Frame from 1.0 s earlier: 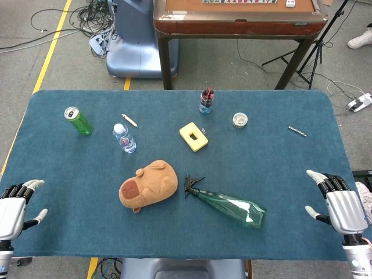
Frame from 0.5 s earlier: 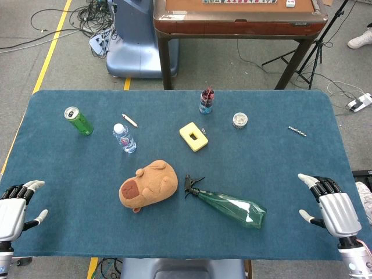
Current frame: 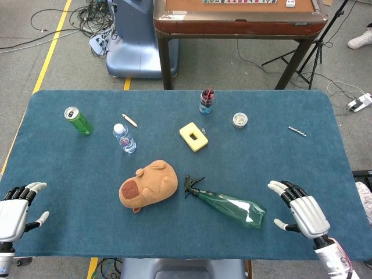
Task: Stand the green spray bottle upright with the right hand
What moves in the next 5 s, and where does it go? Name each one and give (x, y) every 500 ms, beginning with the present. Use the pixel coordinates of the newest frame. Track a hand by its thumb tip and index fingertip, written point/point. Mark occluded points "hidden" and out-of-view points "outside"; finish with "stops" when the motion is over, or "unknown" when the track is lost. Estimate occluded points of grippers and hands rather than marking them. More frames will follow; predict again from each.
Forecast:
green spray bottle: (231, 206) (230, 206) (228, 203) (229, 191) (229, 190) (230, 192) (230, 192) (230, 192) (228, 188) (228, 183) (231, 175)
right robot hand: (275, 220)/(268, 185) (254, 227)/(245, 188) (251, 221)/(242, 183) (256, 200)/(249, 163) (248, 200)/(235, 164) (230, 209)/(213, 178) (220, 210)/(203, 187) (218, 208)/(202, 189) (211, 203)/(198, 188) (209, 196)/(201, 182) (217, 182)/(213, 166)

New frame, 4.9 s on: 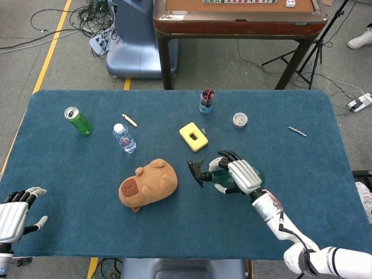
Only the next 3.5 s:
green spray bottle: (230, 176) (237, 169) (219, 164) (221, 166) (224, 169) (228, 170) (227, 166) (227, 166)
right robot hand: (215, 185)/(210, 170) (226, 172)/(223, 152) (227, 165)/(220, 146) (218, 167)/(211, 149) (223, 171)/(215, 153) (229, 175)/(224, 150) (230, 180)/(227, 145) (239, 183)/(241, 139)

